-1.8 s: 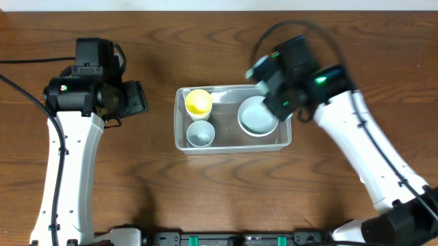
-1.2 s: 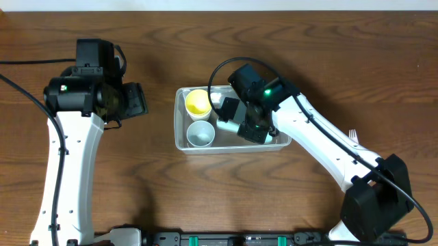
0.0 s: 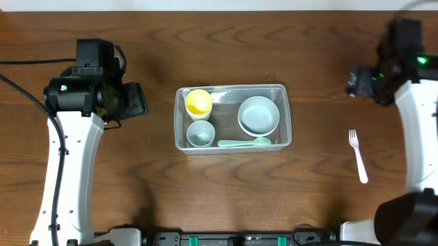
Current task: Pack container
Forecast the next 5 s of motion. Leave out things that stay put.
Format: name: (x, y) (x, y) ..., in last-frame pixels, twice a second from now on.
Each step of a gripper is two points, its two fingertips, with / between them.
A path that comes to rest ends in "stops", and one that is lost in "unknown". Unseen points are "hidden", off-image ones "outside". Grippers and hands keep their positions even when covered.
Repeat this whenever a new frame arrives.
white plastic fork: (358, 156) (358, 156) (358, 156) (357, 156) (354, 156) (351, 148) (339, 99) (262, 98) (253, 124) (249, 144) (249, 145)
robot's right gripper: (357, 92)/(397, 102) (345, 146)/(377, 156) (339, 150)/(370, 158) (340, 151)/(361, 156) (347, 151)/(355, 153) (349, 149)/(352, 150) (339, 86)/(341, 86) (253, 101)/(254, 99) (246, 127)/(251, 114) (241, 115)/(251, 96) (290, 68)/(330, 58)

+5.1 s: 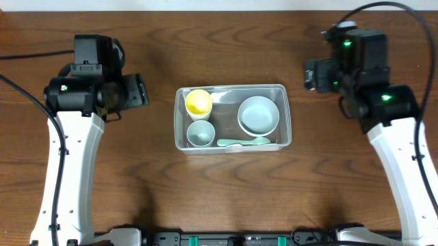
robot's left gripper: (116, 96)/(143, 90) (130, 81)/(166, 83) (115, 88)/(154, 87) (108, 148)/(149, 148) (109, 159)/(149, 158) (109, 159)/(149, 158) (109, 159)/(149, 158) (109, 159)/(149, 158) (109, 159)/(149, 158) (109, 159)/(149, 158) (104, 172)/(144, 169)
robot's right gripper: (309, 65)/(350, 60) (331, 61)/(372, 63) (345, 70)/(386, 76) (344, 137)/(384, 147) (344, 147)/(383, 159) (338, 166)/(377, 176) (332, 149)/(368, 155) (323, 134)/(361, 135) (317, 137)/(354, 136) stops

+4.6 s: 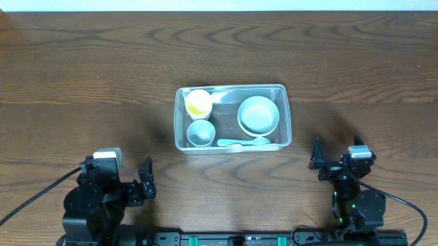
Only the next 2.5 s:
robot's left gripper: (109, 159)/(149, 158) (105, 175)/(144, 171) (109, 141)/(146, 138) stops

